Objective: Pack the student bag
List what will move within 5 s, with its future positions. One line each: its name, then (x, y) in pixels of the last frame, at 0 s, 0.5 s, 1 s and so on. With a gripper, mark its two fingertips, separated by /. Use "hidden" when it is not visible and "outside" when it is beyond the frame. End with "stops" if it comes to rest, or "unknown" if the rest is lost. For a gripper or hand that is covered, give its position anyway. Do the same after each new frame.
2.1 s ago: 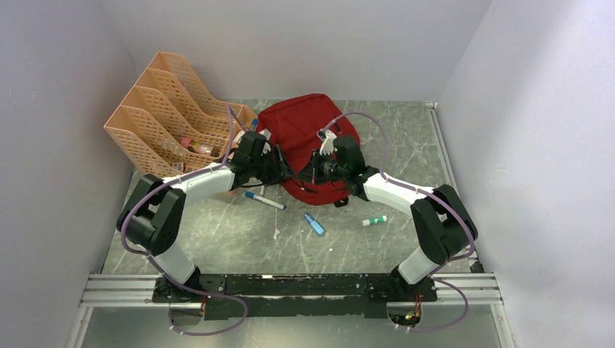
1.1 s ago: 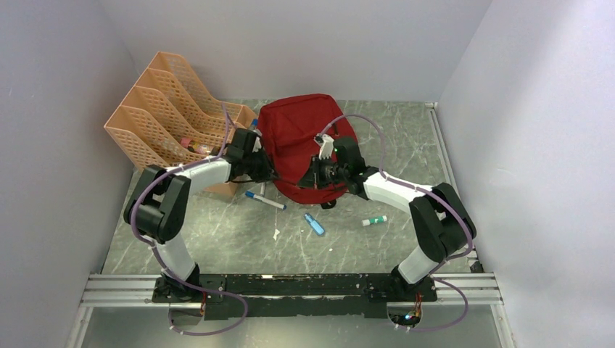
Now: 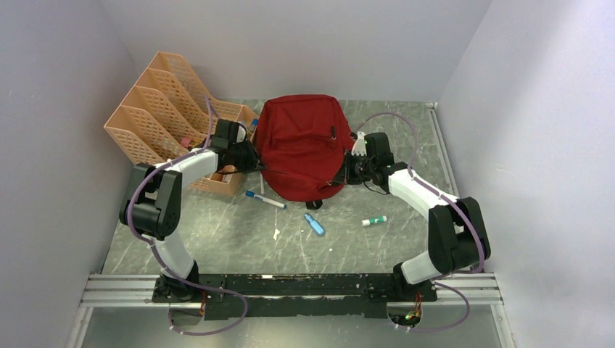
robot's left gripper: (264, 167)/(264, 167) (262, 154)/(275, 151) (286, 152)/(295, 159) (312, 170)/(316, 185) (312, 180)/(313, 186) (311, 182)/(312, 182) (307, 183)/(307, 183) stops
robot's right gripper: (335, 179)/(335, 179) (328, 175)/(328, 175) (325, 162)/(325, 162) (325, 161)/(325, 161) (326, 163)/(326, 163) (336, 160)/(336, 160) (352, 155)/(352, 155) (357, 148)/(357, 148) (351, 141)/(351, 141) (351, 137)/(351, 137) (352, 136)/(352, 136)

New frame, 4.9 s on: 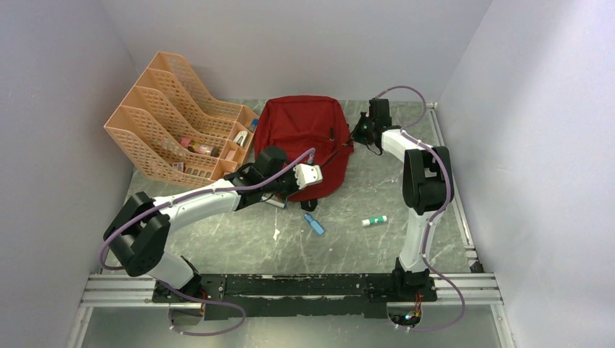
robot's left gripper: (304, 186)/(304, 186) (305, 185)/(305, 185) (304, 191)/(304, 191) (306, 186)/(309, 201) (332, 123)/(346, 134) (336, 141)/(348, 145) (334, 137)/(344, 141) (335, 141)/(336, 141) (330, 139)/(330, 139) (325, 132)/(325, 132) (323, 133)/(323, 133)
robot's right gripper: (352, 136)/(352, 136) (357, 135)/(357, 135) (368, 122)/(368, 122) (385, 115)/(390, 120) (356, 131)/(363, 137) (358, 149)/(365, 155) (360, 150)/(367, 156) (360, 150)/(367, 156) (354, 149)/(361, 155) (342, 139)/(351, 146) (337, 142)/(346, 147)

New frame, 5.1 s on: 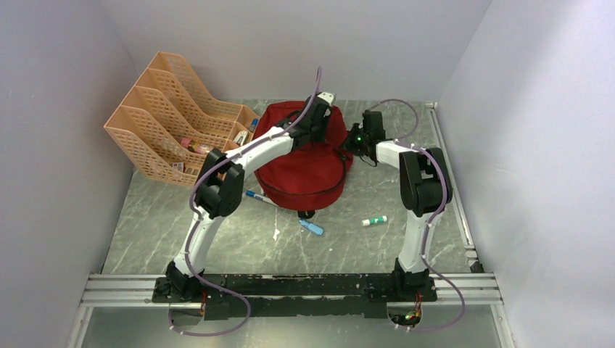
robot's left gripper: (322, 134)/(322, 134) (315, 131)/(316, 131) (298, 122)/(298, 122) (297, 109)/(313, 112) (310, 122)/(328, 125) (311, 127)/(323, 129) (317, 128)/(317, 128) (315, 128)/(315, 128) (318, 129)/(318, 129) (319, 127)/(321, 129) (324, 128)/(324, 128)

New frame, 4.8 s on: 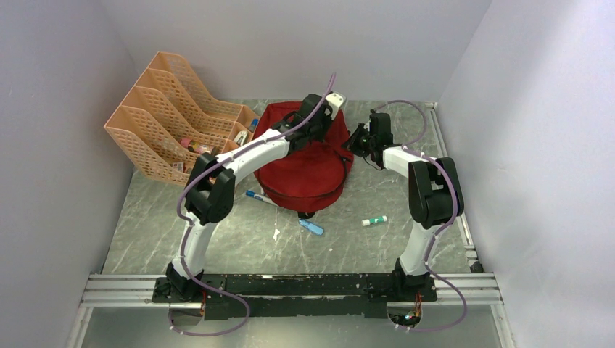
robot's left gripper: (324, 128)/(324, 128) (321, 127)/(321, 127) (317, 128)/(318, 128) (318, 128)/(318, 128) (318, 128)/(318, 129) (309, 129)/(309, 129) (293, 127)/(293, 127) (268, 129)/(268, 129) (258, 132)/(258, 132) (258, 131)/(266, 132) (257, 134)/(266, 135)
robot's right gripper: (343, 146)/(343, 146) (343, 147)/(343, 147) (335, 140)/(344, 144) (324, 145)/(334, 147) (327, 147)/(328, 147) (328, 147)/(329, 147) (330, 148)/(330, 148) (334, 149)/(334, 149) (335, 149)/(335, 149) (338, 140)/(345, 143) (318, 132)/(319, 132)

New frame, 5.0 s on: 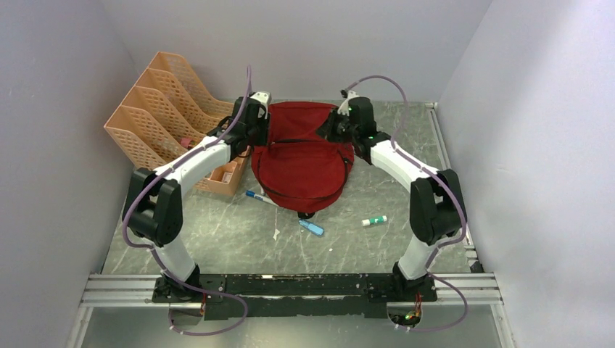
robot's left gripper: (258, 134)/(266, 136) (263, 135)/(271, 136) (271, 138)/(278, 140) (282, 144)/(288, 145) (289, 169)/(294, 170) (286, 171)/(292, 172) (286, 171)/(292, 171) (282, 172)/(288, 172) (271, 173)/(277, 173) stops
robot's right gripper: (316, 132)/(317, 132) (306, 141)/(306, 141) (307, 149)/(307, 149) (305, 147)/(306, 147) (303, 145)/(304, 145) (302, 135)/(303, 135) (301, 134)/(307, 134) (302, 139)/(317, 130) (299, 144)/(309, 130) (297, 141)/(305, 127) (302, 125)/(305, 122)

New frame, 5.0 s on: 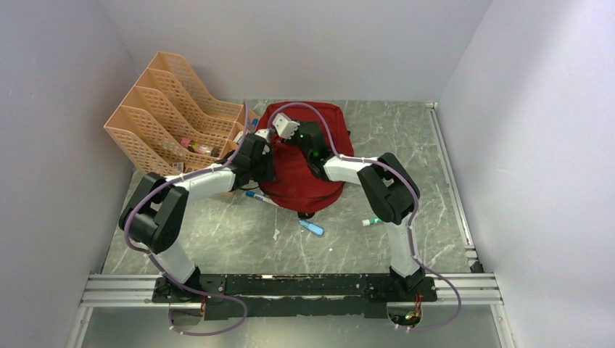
red backpack: (304, 156) (308, 153) (325, 148) (342, 150) (341, 151) (340, 151) stops
robot's left gripper: (270, 174)/(275, 174) (281, 149)/(287, 150) (281, 134)/(295, 136) (285, 155)/(305, 155) (293, 181)/(313, 179) (308, 174)/(310, 174) (299, 133)/(301, 133) (285, 139)/(300, 140) (288, 142)/(307, 144) (271, 159)/(291, 160) (277, 146)/(277, 147)
robot's right gripper: (303, 124)/(305, 122) (320, 107)/(320, 107) (356, 103)/(356, 103) (355, 117)/(355, 117) (349, 125)/(349, 125) (354, 126)/(354, 126) (356, 131)/(356, 131) (359, 138)/(359, 138) (366, 144)/(366, 144) (362, 144)/(362, 144) (358, 141)/(358, 141)

